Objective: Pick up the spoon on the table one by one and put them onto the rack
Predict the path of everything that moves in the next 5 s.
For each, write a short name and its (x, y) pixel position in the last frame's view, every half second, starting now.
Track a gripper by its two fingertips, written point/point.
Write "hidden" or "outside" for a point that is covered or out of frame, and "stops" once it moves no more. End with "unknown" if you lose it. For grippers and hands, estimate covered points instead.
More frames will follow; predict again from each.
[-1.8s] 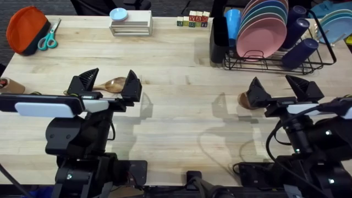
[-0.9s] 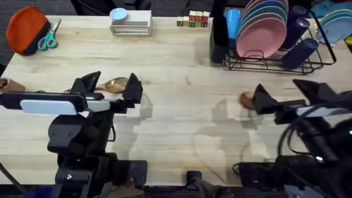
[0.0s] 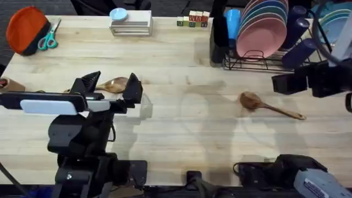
robot's left gripper: (100, 72)/(130, 73) (96, 78)/(128, 81) (76, 53)/(115, 57) (84, 51)/(119, 55) stops
robot's right gripper: (278, 77)/(314, 68) (276, 82)/(308, 74) (280, 74)/(313, 62) (288, 59)/(326, 50) (289, 59)/(327, 50) (301, 68)/(345, 57) (299, 88)/(331, 69) (297, 96)/(322, 76) (286, 101)/(305, 83) (275, 111)/(289, 94) (267, 118)/(278, 103)

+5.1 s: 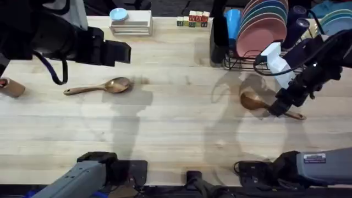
dark wooden spoon: (269, 107) (265, 105) (253, 97) (239, 59) (227, 17) (220, 7) (217, 11) (216, 13) (217, 13) stops
robot's left gripper: (84, 52)/(119, 56) (84, 54)/(119, 58) (84, 54)/(119, 58) (84, 54)/(119, 58) (84, 54)/(119, 58) (84, 54)/(119, 58) (84, 54)/(119, 58) (84, 54)/(119, 58) (84, 54)/(119, 58) (81, 54)/(117, 59) (58, 47)/(93, 65)
robot's right gripper: (270, 112)/(277, 104) (266, 108)/(266, 108) (254, 103)/(254, 103) (244, 65)/(244, 65) (231, 6)/(231, 6) outside (211, 9)/(211, 9) (212, 20)/(214, 17) (207, 22)/(225, 1) (219, 13)/outside (219, 14)/outside

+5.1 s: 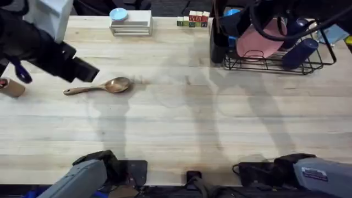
light wooden spoon: (100, 87) (100, 87) (100, 87) (100, 87) (100, 87) (101, 87) (102, 87) (103, 86) (105, 63) (136, 41) (178, 25)
robot's left gripper: (53, 48)/(87, 68) (71, 61)/(89, 83) (82, 75)/(93, 93) (98, 77)/(104, 94) (97, 78)/(103, 95) (97, 78)/(103, 96) (98, 83)/(101, 90) (104, 86)/(104, 86) (105, 64)/(105, 64) (134, 44)/(134, 45) (176, 25)/(176, 25)
robot's right gripper: (219, 14)/outside (226, 10)/outside (230, 11)/outside (232, 9)/outside (232, 10)/outside (232, 10)/outside (232, 10)/outside (232, 10)/outside (232, 10)/outside (234, 5)/outside outside

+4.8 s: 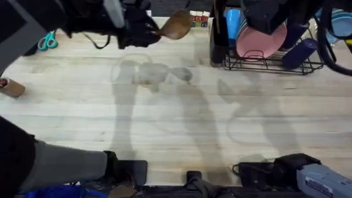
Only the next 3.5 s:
light wooden spoon: (167, 30) (196, 16) (225, 8) (245, 12) (245, 19) (235, 19) (230, 15) (230, 15)
robot's left gripper: (161, 33)/(161, 33) (206, 4)/(206, 4) outside (258, 4)/(259, 4) (240, 25)/(240, 25) (222, 23)/(239, 37) (212, 30)/(230, 41) (149, 26)/(175, 34)
robot's right gripper: outside outside (253, 17)/outside (264, 34)/outside (265, 34)/outside (265, 34)/outside (265, 34)/outside (264, 39)/(301, 3)

